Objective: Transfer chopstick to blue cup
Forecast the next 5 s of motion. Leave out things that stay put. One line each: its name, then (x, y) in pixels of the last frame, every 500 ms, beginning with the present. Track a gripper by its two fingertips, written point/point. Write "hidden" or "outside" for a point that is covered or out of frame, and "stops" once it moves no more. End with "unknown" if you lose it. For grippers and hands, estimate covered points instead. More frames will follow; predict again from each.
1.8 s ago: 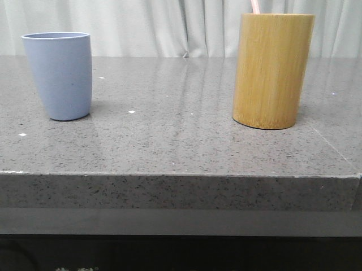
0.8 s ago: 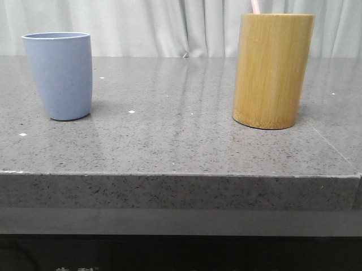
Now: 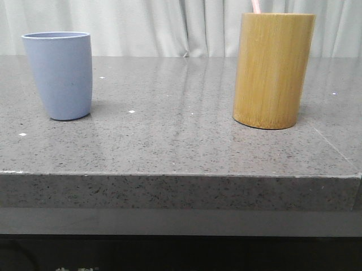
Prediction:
blue cup: (61, 76) (61, 76) (61, 76) (61, 76) (61, 76) (61, 76) (63, 75) (92, 48) (149, 49) (181, 72) (186, 79)
black gripper: outside outside outside outside outside outside (73, 73)/(108, 75) (113, 40)/(124, 37) (171, 42)/(182, 39) (197, 59)/(214, 54) outside

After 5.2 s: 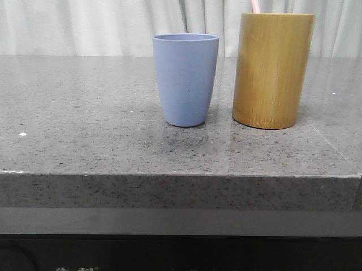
pink chopstick: (261, 33) (261, 33) (261, 33) (261, 33) (261, 32) (260, 32) (271, 6) hidden (182, 20) (172, 28) (167, 30)

